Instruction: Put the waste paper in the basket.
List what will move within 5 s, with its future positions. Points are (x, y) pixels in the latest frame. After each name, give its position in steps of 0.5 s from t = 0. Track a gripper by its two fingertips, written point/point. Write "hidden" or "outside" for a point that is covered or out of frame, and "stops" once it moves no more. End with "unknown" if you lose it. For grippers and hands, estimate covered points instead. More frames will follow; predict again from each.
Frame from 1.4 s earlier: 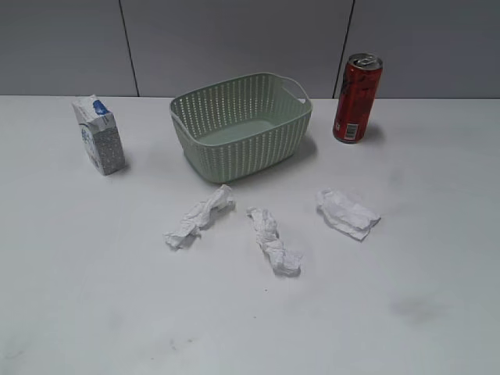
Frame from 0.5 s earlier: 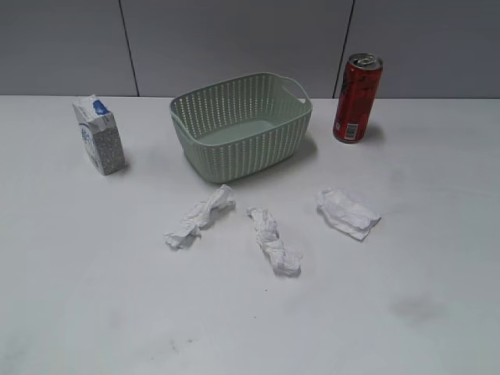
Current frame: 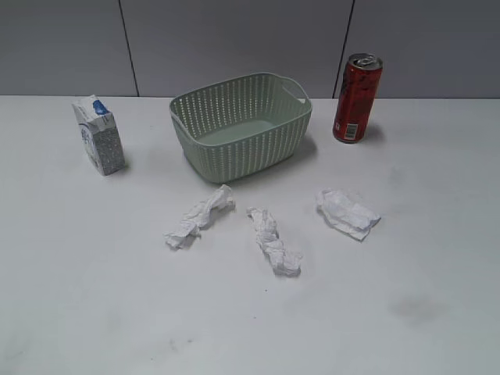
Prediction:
robot's right gripper: outside outside outside (495, 166)/outside (397, 182)/(437, 170) (329, 215)/(362, 201) (320, 232)/(350, 219) (315, 204)/(346, 192) (381, 133)/(417, 119) outside outside

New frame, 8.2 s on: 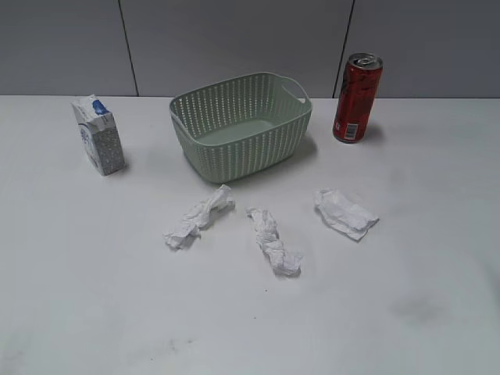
flat crumpled white tissue: (347, 213) (347, 213) (347, 213) (344, 215) (336, 218) (318, 201) (291, 158) (264, 115) (249, 117) (245, 131) (245, 131)
robot's right gripper: outside (416, 159)/(459, 153) (326, 203)/(359, 185) (317, 218)/(348, 201) (321, 215)/(331, 211) (308, 186)/(308, 186) outside (242, 39)/(242, 39) (229, 99)/(263, 91) (257, 35)/(294, 27) (394, 72)/(435, 66)

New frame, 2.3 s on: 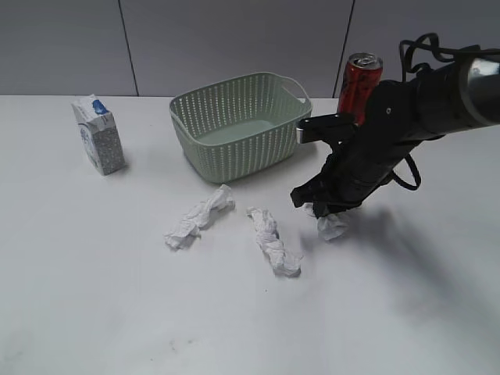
flat crumpled white tissue: (330, 220) (303, 177) (276, 134) (252, 105) (245, 131) stops
robot's right gripper: (319, 214)/(319, 214) (282, 88)/(282, 88) outside (235, 95)/(256, 92) (232, 79)/(267, 72) (334, 43)/(372, 38) (447, 87)/(491, 83) (487, 107)/outside outside outside outside

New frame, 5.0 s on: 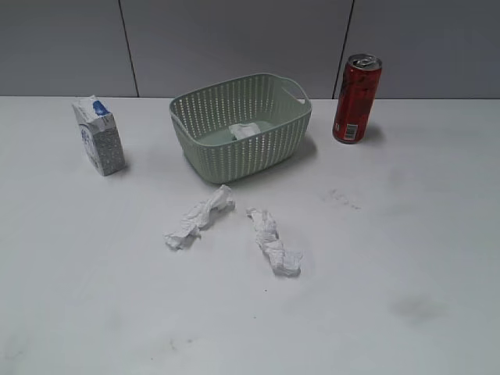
long crumpled white tissue: (200, 216) (200, 216) (200, 216) (200, 216) (200, 216) (200, 216) (200, 216) (199, 212) (197, 205) (202, 156) (218, 32)
robot's left gripper: outside outside outside outside outside (59, 85)/(95, 112) (182, 166)/(206, 190) (187, 217)/(207, 240) (193, 230)/(196, 234) (193, 167)/(193, 168) outside

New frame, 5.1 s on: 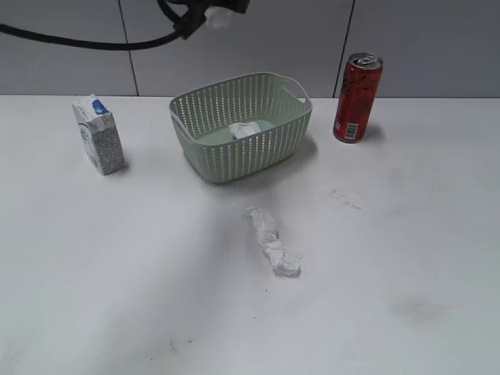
long crumpled white tissue: (220, 12) (262, 25) (253, 130) (253, 130) (253, 130) (253, 130) (253, 130) (253, 130) (253, 130) hidden (253, 130)
twisted white tissue: (273, 242) (273, 242) (273, 242) (273, 242) (273, 242) (274, 242) (275, 241) (276, 239) (267, 240) (273, 164) (283, 56)
robot's left gripper: outside (254, 48)/(256, 49) (236, 65)/(271, 87) (220, 43)/(255, 65) (194, 89)/(226, 113) (243, 179)/(269, 210) (258, 215)/(282, 244) (260, 227)/(282, 253) (268, 241)/(268, 242) (268, 173)/(268, 174) (272, 57)/(272, 57)

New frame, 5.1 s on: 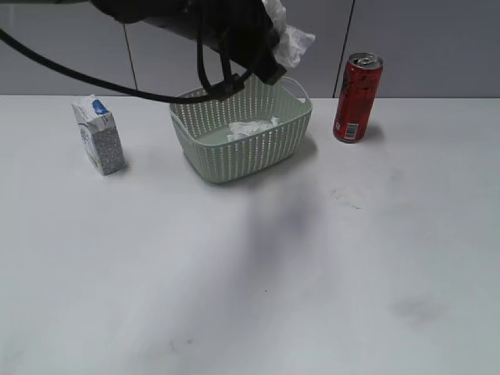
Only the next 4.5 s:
twisted white tissue: (284, 37) (250, 51) (242, 117) (231, 119) stops
robot's left gripper: (271, 38)/(271, 38) (243, 58)/(244, 58) (227, 76)/(257, 102) (205, 31)/(237, 56) (27, 17)/(66, 34) outside outside outside outside outside

